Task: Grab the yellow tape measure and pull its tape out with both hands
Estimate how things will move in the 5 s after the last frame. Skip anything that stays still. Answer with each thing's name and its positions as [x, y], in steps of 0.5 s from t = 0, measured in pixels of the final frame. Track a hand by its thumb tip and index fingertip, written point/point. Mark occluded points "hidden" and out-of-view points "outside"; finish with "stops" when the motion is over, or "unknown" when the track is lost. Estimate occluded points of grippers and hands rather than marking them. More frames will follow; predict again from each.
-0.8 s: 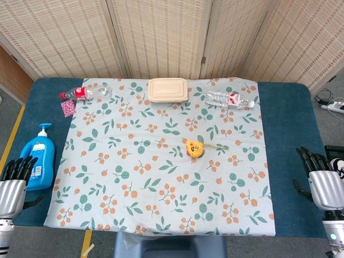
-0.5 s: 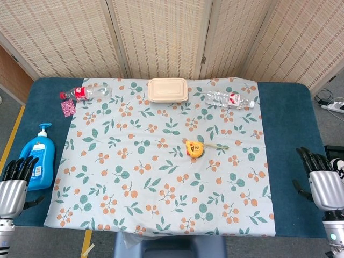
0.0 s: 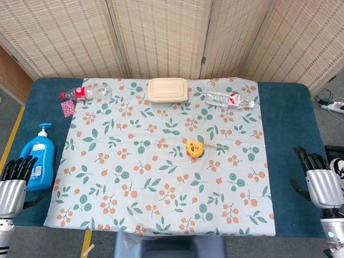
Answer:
yellow tape measure: [195, 149] [195, 149] [195, 149] [195, 149] [195, 149] [193, 151] [193, 151] [193, 152] [185, 153] [176, 154] [165, 154]
left robot hand: [44, 196]/[38, 157] [46, 196]/[40, 158] [46, 198]/[41, 160] [47, 200]/[43, 162] [46, 202]/[42, 163] [47, 202]/[43, 163] [47, 202]/[42, 163] [46, 202]/[41, 164] [64, 188]/[60, 153] [90, 178]/[90, 145] [123, 175]/[131, 144]
right robot hand: [291, 179]/[294, 148] [268, 172]/[267, 142] [226, 165]/[218, 138] [205, 164]/[195, 140] [198, 162]/[188, 139] [199, 160]/[189, 137] [200, 160]/[190, 139] [199, 160]/[191, 141] [190, 162]/[183, 143] [181, 162]/[173, 144] [170, 164]/[162, 144]

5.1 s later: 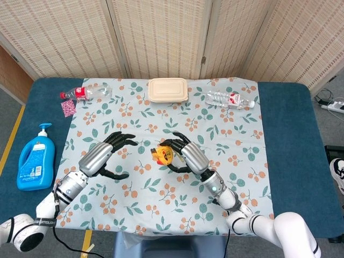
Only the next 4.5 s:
yellow tape measure: [163, 155] [160, 159] [161, 160] [161, 159] [163, 157] [164, 156] [164, 155] [167, 153] [178, 150] [195, 147]
left robot hand: [129, 175]/[138, 144] [143, 177]/[154, 147] [144, 176]/[153, 150] [145, 176]/[153, 153] [144, 173]/[148, 155] [143, 169]/[144, 157] [144, 162]/[143, 156] [138, 158]/[138, 154] [126, 157]/[126, 153] [112, 156]/[112, 153]
right robot hand: [168, 164]/[160, 145] [166, 168]/[157, 148] [166, 169]/[157, 148] [167, 168]/[158, 148] [169, 166]/[160, 147] [170, 164]/[161, 145] [170, 163]/[161, 145] [173, 162]/[165, 143] [185, 158]/[177, 140] [203, 154]/[195, 136]

